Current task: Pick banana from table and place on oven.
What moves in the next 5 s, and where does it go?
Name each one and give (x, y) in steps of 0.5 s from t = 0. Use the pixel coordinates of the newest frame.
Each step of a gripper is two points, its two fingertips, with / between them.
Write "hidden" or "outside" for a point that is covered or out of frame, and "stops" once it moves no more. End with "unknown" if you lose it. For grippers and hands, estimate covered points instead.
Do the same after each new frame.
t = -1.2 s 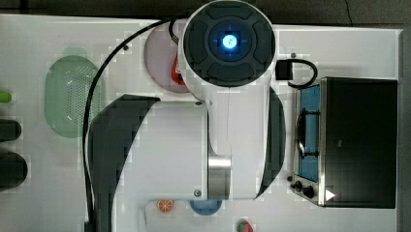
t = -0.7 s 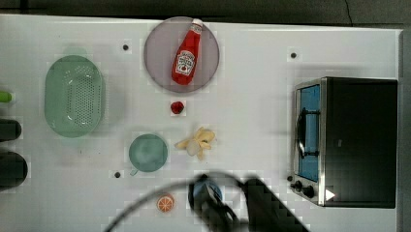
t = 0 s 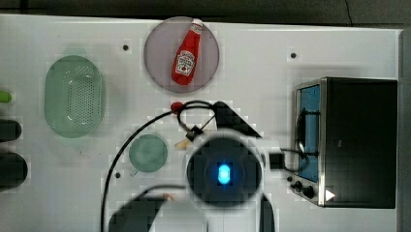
peeled yellow toy banana: (196, 142) (196, 142) (196, 142) (196, 142) hidden hidden hidden hidden hidden (317, 126) (346, 142)
gripper: (234, 170)/(205, 141) (226, 158)/(203, 136) (221, 142)/(201, 123) (208, 151)/(190, 132) (205, 153)/(194, 141) (203, 146)/(196, 138) (205, 134)/(197, 125) (214, 129)/(204, 116) (258, 131)/(247, 114) (338, 135)/(328, 123) (397, 159)/(385, 147)

